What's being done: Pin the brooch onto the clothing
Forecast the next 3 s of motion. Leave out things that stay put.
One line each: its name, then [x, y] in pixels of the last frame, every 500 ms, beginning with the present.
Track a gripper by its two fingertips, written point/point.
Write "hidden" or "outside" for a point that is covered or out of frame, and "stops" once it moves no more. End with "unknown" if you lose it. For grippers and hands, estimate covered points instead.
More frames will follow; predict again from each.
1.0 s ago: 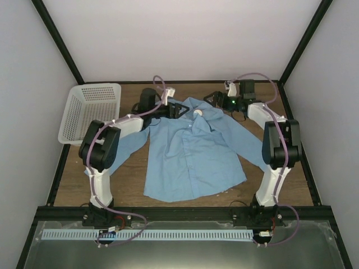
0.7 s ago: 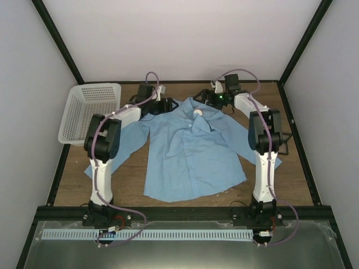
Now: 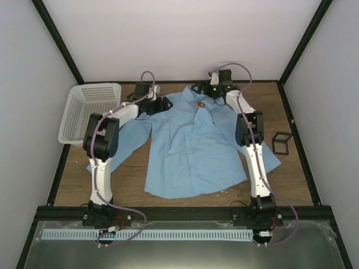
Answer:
light blue shirt: [190, 145] [190, 140] [190, 140] [190, 138] stops
robot's left gripper: [162, 108]/[172, 105] [174, 93]/[182, 89] [178, 97]/[184, 91] [163, 98]/[168, 91] [160, 92]/[167, 84] [173, 107]/[182, 102] [163, 140]/[174, 136]
robot's right gripper: [193, 88]/[205, 92] [203, 61]/[219, 64] [206, 93]/[219, 100] [218, 105]/[229, 114] [223, 95]/[237, 102] [206, 94]/[218, 100] [214, 100]/[229, 106]

